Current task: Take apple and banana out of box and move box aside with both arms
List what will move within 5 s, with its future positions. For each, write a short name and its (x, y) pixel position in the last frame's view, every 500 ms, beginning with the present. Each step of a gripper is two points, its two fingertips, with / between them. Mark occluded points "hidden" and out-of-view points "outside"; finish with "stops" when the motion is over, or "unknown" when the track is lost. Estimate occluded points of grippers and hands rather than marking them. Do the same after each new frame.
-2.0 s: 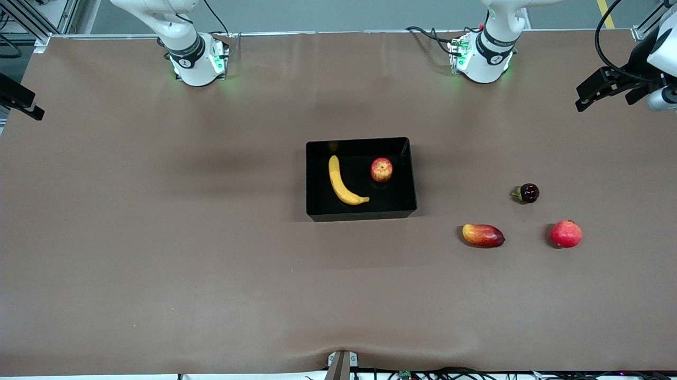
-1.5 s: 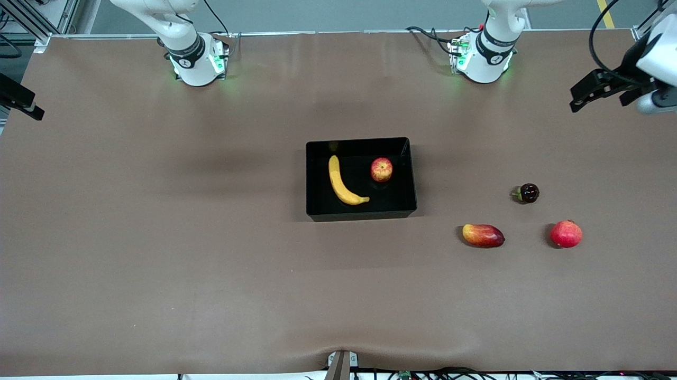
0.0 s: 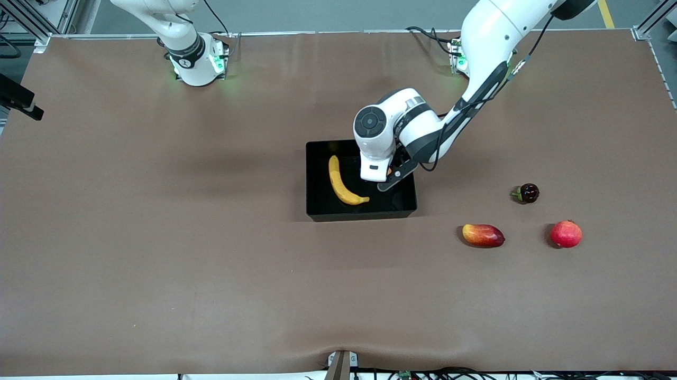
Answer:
red-yellow apple: (382, 170) hidden hidden (420, 189) (518, 223) (531, 241) stops
robot's left gripper: (373, 176)/(395, 160) (370, 182)/(391, 165) (373, 187)/(388, 175) (413, 196)/(432, 180) (518, 239)/(537, 224) (528, 255)/(546, 244) (523, 254)/(542, 243) (510, 246)/(540, 234) (431, 212)/(464, 205) (361, 192)/(392, 186) (333, 195)/(361, 189)
robot's right gripper: outside/(40, 117) outside/(40, 117) outside/(40, 117) outside/(40, 117) outside/(40, 117) outside/(40, 117) outside/(40, 117) outside/(40, 117) outside/(40, 117) outside/(42, 117) (4, 124)/(48, 126)

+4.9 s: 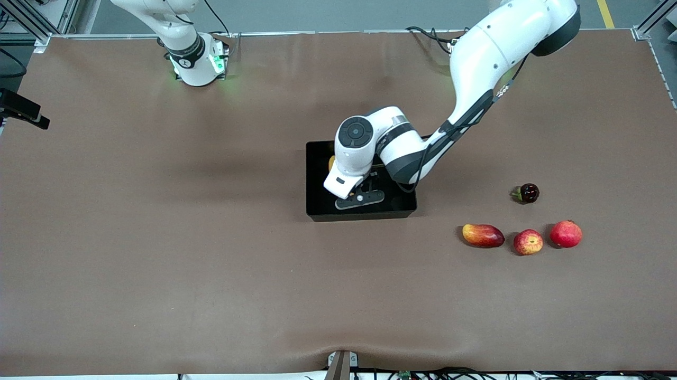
yellow banana: (343, 185) (343, 185) (338, 190) (344, 192) (408, 204) (511, 250) (528, 271) (522, 276) stops
black box: (361, 179) (361, 179) (361, 179) (361, 184) (361, 185) (361, 185) (361, 185) (361, 185) (361, 185) (359, 192) (335, 196)
robot's left gripper: (337, 193)/(365, 188) (324, 196)/(350, 190) (328, 196)/(340, 193) (333, 200)/(345, 197) (391, 211)/(404, 205) (518, 270)/(527, 261) (535, 289)/(540, 279) (526, 296)/(530, 285) (525, 298)/(531, 286) (529, 273)/(552, 250) (583, 203)/(623, 189)
robot's right gripper: (3, 123)/(47, 125) (17, 137)/(57, 139) (24, 148)/(63, 151) (48, 151)/(84, 154) (120, 161)/(156, 159) (199, 176)/(232, 171) (261, 186)/(291, 182) (281, 193)/(309, 190) (295, 190)/(316, 188) (307, 191)/(308, 191) (284, 192)/(285, 193)

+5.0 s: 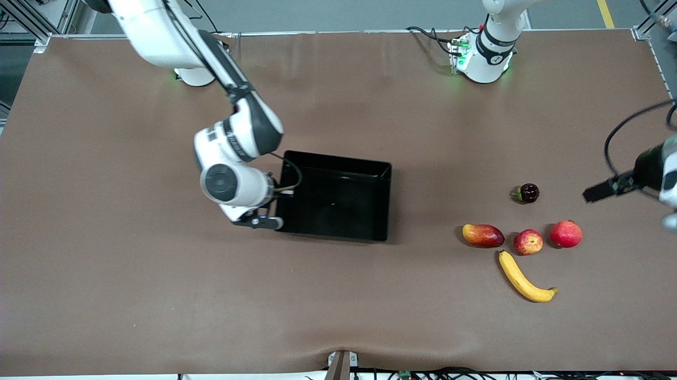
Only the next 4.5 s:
black box: (333, 196) (269, 198) (204, 199) (184, 198) (165, 196) (153, 195) stops
robot's left gripper: (586, 197)/(626, 183) (580, 146)/(627, 135) (579, 115)/(625, 105) (572, 107)/(618, 102) (575, 107)/(621, 102) (579, 108)/(625, 103) (581, 108)/(626, 102) (587, 106)/(633, 100) (591, 105)/(637, 98) (592, 101)/(638, 95)
robot's right gripper: (279, 193)/(281, 193) (218, 198)/(220, 198) (153, 199)/(155, 199) (103, 195)/(104, 195) (99, 195)/(108, 194) (59, 203)/(86, 195) (22, 193)/(59, 187) (10, 157)/(54, 154) (37, 124)/(79, 125) (60, 119)/(103, 122)

